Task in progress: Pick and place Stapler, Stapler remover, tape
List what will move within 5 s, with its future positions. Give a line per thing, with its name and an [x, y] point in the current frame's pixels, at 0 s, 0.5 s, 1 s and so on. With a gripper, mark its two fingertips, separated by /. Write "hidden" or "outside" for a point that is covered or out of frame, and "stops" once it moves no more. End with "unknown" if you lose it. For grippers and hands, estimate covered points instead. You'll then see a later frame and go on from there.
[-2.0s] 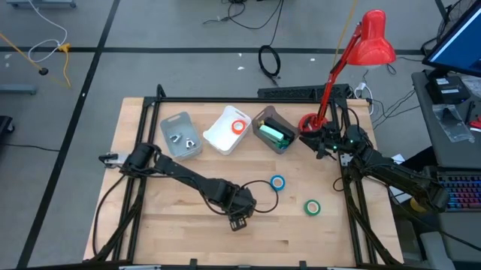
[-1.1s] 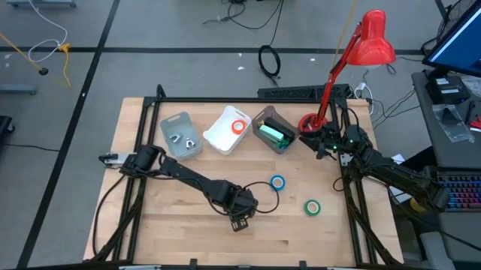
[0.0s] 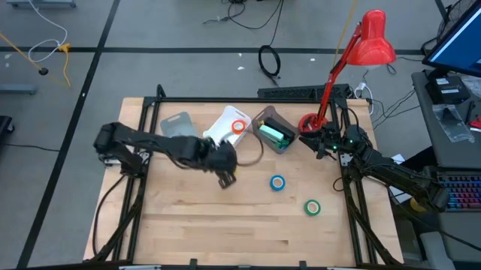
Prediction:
yellow tape roll: [230, 172] hidden hidden [232, 124] [231, 122] stops
robot's left gripper: [228, 164]/[229, 166] [218, 119]/[219, 120] [218, 112]/[219, 113] [227, 120]/[228, 121] [229, 115]/[230, 116] [229, 114]/[230, 115] [229, 111]/[231, 114] [229, 106]/[232, 111] [233, 104]/[238, 110] [235, 135]/[239, 142] [234, 151]/[237, 157]
robot's right gripper: [299, 139]/[300, 136] [300, 136]/[301, 133] [300, 135]/[302, 132] [301, 133]/[303, 130] [301, 133]/[303, 130] [301, 133]/[303, 130] [301, 133]/[303, 130] [300, 133]/[302, 130] [300, 133]/[302, 130] [301, 140]/[300, 136] [303, 149]/[300, 143]

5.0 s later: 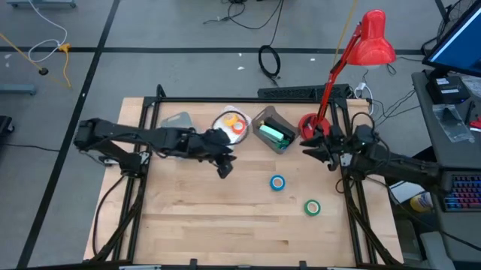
blue tape roll: [277, 182] [277, 182] [277, 182] [277, 182] [277, 182] [277, 182] [277, 182] [277, 182] [278, 183] [279, 184] [267, 175]
robot's left gripper: [234, 151]/[237, 157] [216, 154]/[218, 159] [204, 153]/[206, 159] stops
robot's right gripper: [303, 149]/[300, 143] [293, 164]/[292, 157] [286, 186]/[286, 178] [281, 186]/[284, 180] [279, 179]/[284, 175] [279, 179]/[285, 175] [280, 180]/[286, 177] [279, 180]/[284, 177] [280, 183]/[286, 180] [282, 181]/[284, 180] [272, 174]/[273, 173]

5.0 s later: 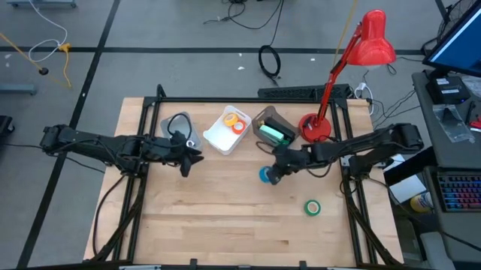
blue tape roll: [266, 175] [250, 155] [247, 155] [246, 154] [246, 154] [246, 154] [246, 154] [246, 154] [239, 146] [231, 136] [223, 127]
robot's left gripper: [202, 153]/[204, 158] [219, 155]/[220, 160] [235, 155]/[235, 158] [241, 155]/[241, 158] [240, 154]/[241, 157] [244, 152]/[245, 155] [250, 155]/[250, 158] [249, 158]/[250, 160] [249, 159]/[249, 160] [243, 160]/[243, 160] [229, 134]/[230, 135]
robot's right gripper: [270, 172]/[271, 172] [252, 151]/[253, 150] [248, 150]/[248, 149] [247, 150]/[247, 149] [247, 150]/[247, 149] [246, 149]/[247, 148] [247, 150]/[247, 149] [247, 149]/[248, 148] [247, 152]/[248, 149] [259, 152]/[260, 148] [272, 154]/[273, 150]

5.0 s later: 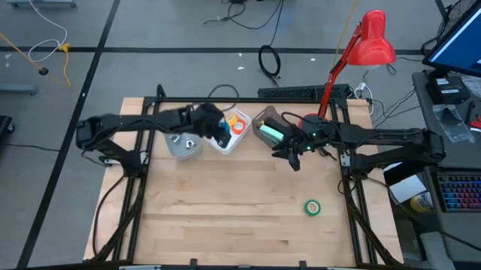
robot's left gripper: [229, 134]/[230, 135] [222, 127]/[223, 128] [226, 134]/[228, 135] [225, 134]/[226, 135] [223, 135]/[224, 136] [222, 133]/[225, 138] [225, 127]/[229, 133] [244, 138]/[247, 144] [243, 144]/[247, 150] [220, 151]/[223, 158] [205, 152]/[208, 158]
robot's right gripper: [272, 154]/[273, 150] [276, 146]/[277, 141] [279, 143]/[280, 138] [279, 143]/[280, 138] [279, 143]/[280, 138] [279, 143]/[280, 138] [280, 146]/[281, 141] [304, 175]/[304, 170] [312, 193]/[311, 187] [320, 210]/[317, 205] [317, 214]/[315, 208]

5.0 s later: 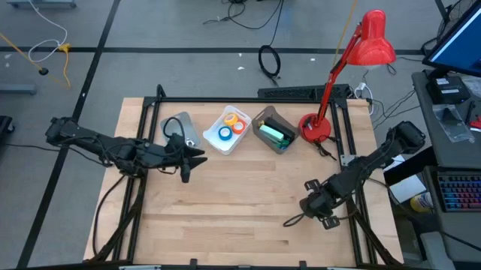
green tape roll: hidden hidden hidden hidden hidden hidden [287, 190] [269, 167] [260, 151] [259, 148] [256, 146]
robot's left gripper: [205, 152]/[208, 158] [205, 154]/[208, 160] [205, 154]/[207, 160] [205, 154]/[207, 160] [205, 154]/[208, 160] [206, 153]/[208, 159] [216, 153]/[218, 159] [233, 159]/[234, 163] [243, 150]/[243, 154] [248, 144]/[249, 147] [250, 143]/[251, 145]
robot's right gripper: [318, 214]/[315, 208] [315, 217]/[313, 212] [315, 220]/[312, 213] [315, 220]/[312, 212] [316, 217]/[314, 211] [313, 214]/[313, 213] [284, 200]/[283, 199] [268, 176]/[268, 175] [258, 157]/[258, 155] [257, 155]/[256, 153] [253, 153]/[253, 152]

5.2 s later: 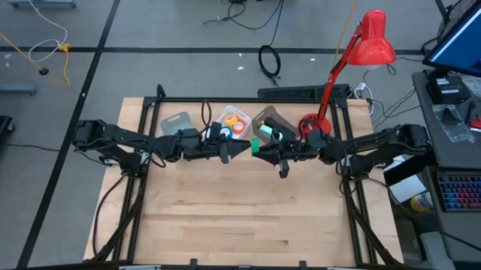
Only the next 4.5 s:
green tape roll: [255, 146] [254, 139] [253, 142] [253, 144] [255, 143] [253, 140] [253, 141] [252, 141] [244, 137] [232, 128]
robot's left gripper: [250, 142]/[251, 144] [250, 140]/[251, 143] [250, 143]/[251, 145] [248, 145]/[249, 148] [248, 141]/[249, 143] [252, 141]/[253, 143] [254, 141]/[255, 142] [254, 142]/[254, 143] [246, 138]/[247, 139] [228, 129]/[229, 130]
robot's right gripper: [253, 153]/[253, 152] [251, 147]/[250, 145] [249, 149]/[249, 147] [250, 150]/[250, 149] [253, 150]/[253, 148] [251, 148]/[251, 146] [250, 148]/[250, 147] [252, 152]/[251, 147] [263, 149]/[263, 142] [275, 149]/[274, 141]

